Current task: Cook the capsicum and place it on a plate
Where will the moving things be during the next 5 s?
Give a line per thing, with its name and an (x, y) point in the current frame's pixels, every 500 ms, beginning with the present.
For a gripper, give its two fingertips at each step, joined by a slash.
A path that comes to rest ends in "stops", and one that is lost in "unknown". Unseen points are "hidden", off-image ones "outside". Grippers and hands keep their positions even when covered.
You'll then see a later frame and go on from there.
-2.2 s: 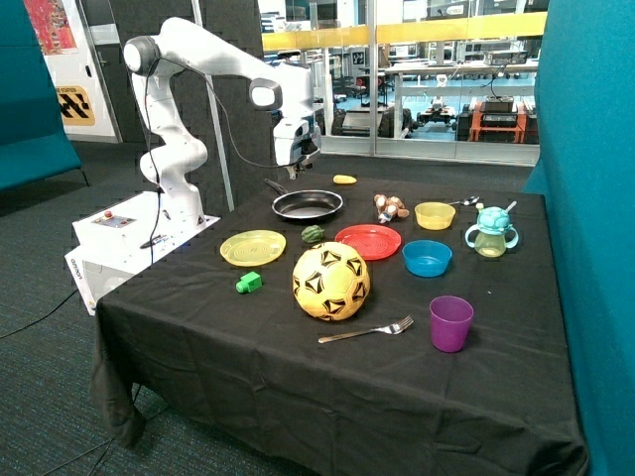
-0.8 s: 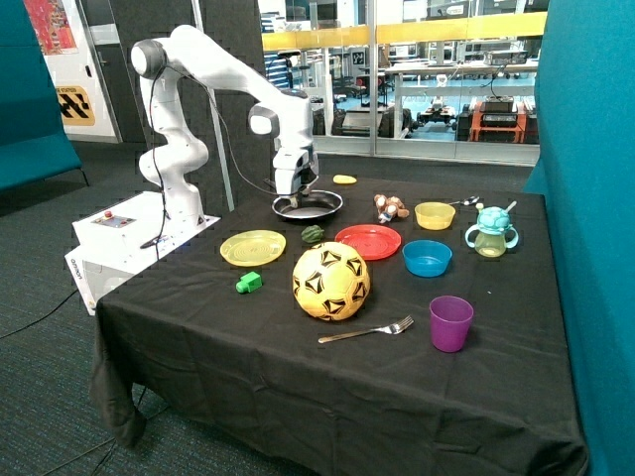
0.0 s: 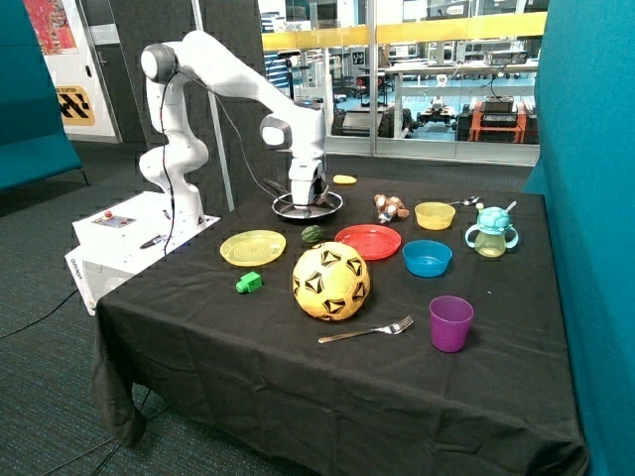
green toy capsicum: (313, 234) (313, 234) (313, 234) (313, 234) (313, 234) (313, 234) (313, 228) (314, 221) (315, 215) (317, 202) (317, 196)
gripper: (309, 217)/(315, 207) (313, 221)/(317, 210) (311, 230)/(312, 218) (311, 236)/(312, 225) (313, 239)/(314, 228) (312, 239)/(315, 227) (308, 237)/(310, 231) (309, 232)/(310, 226) (314, 214)/(314, 209) (319, 200)/(317, 195) (318, 195)/(317, 191)

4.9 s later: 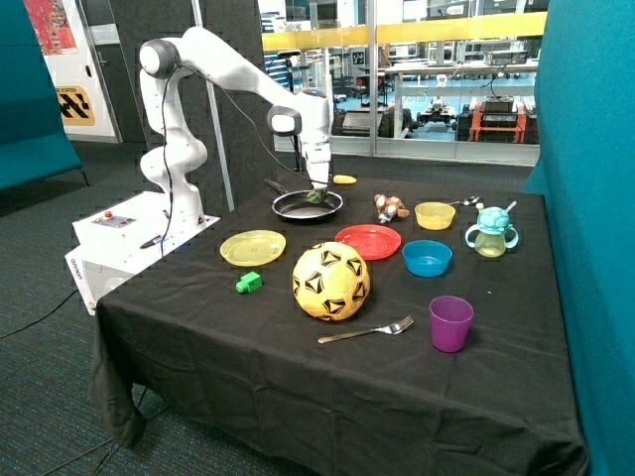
green toy capsicum: (316, 196) (317, 195) (312, 195) (304, 196) (300, 201) (304, 207) stops
gripper: (318, 195)/(316, 191) (319, 194)/(318, 190) (313, 196)/(315, 191) (302, 196)/(306, 192) (298, 203)/(303, 199) (302, 208)/(306, 204) (300, 209)/(306, 203) (297, 204)/(305, 196) (295, 195)/(304, 187) (290, 192)/(301, 184) (282, 195)/(295, 187)

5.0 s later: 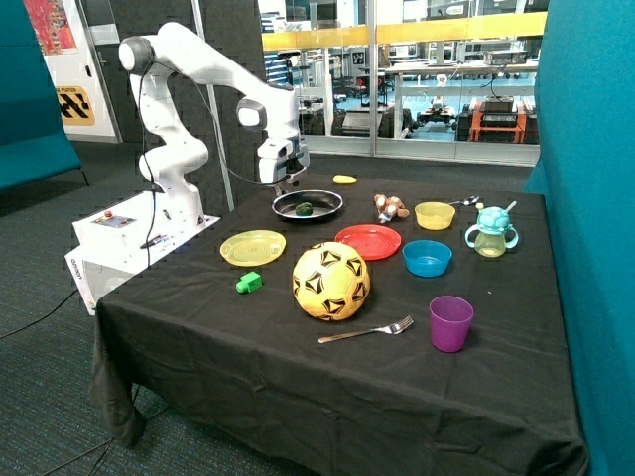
gripper: (282, 195)/(295, 187) (279, 198)/(292, 190) (290, 193)/(302, 185) (304, 187)/(312, 179) (308, 185)/(314, 177) (307, 188)/(313, 180) (302, 194)/(309, 186) (299, 200)/(307, 192) (300, 205)/(307, 196) (299, 209)/(307, 200) (300, 211)/(307, 202)

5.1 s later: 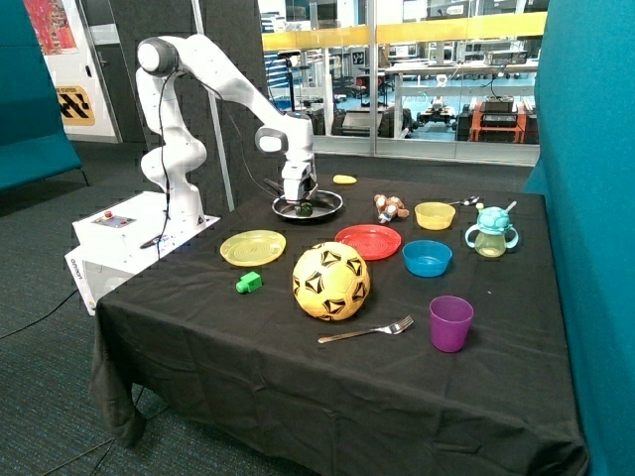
green toy capsicum: (304, 209) (304, 209) (304, 209) (306, 209) (307, 205) (303, 197) (299, 189) (299, 188) (312, 192) (326, 200) (340, 209)
gripper: (300, 211)/(307, 202) (301, 214)/(308, 206) (302, 214)/(307, 209) (303, 214)/(307, 209) (305, 208)/(308, 203) (305, 197)/(309, 192) (297, 191)/(303, 187) (293, 191)/(300, 186) (307, 195)/(314, 190) (323, 202)/(330, 198) (335, 213)/(342, 208)

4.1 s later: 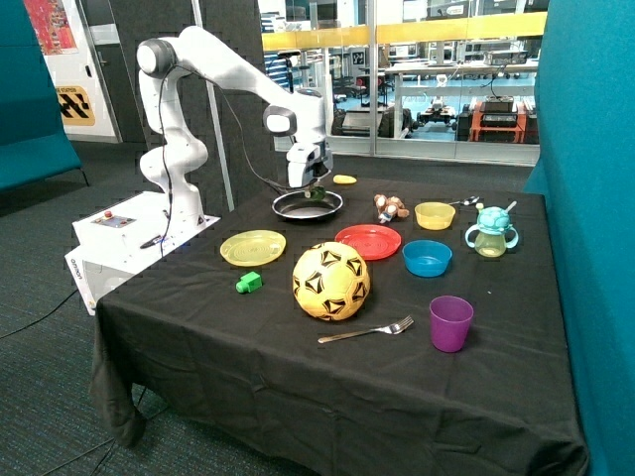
green toy capsicum: (316, 193) (330, 202) (343, 211) (355, 222) (361, 234) (359, 236) stops
gripper: (313, 197)/(319, 192) (327, 205)/(334, 200) (339, 216)/(346, 210) (350, 227)/(357, 222) (355, 237)/(361, 230) (353, 239)/(359, 233) (350, 240)/(356, 234) (349, 238)/(356, 231) (345, 238)/(355, 229) (341, 231)/(353, 220) (333, 220)/(346, 209)

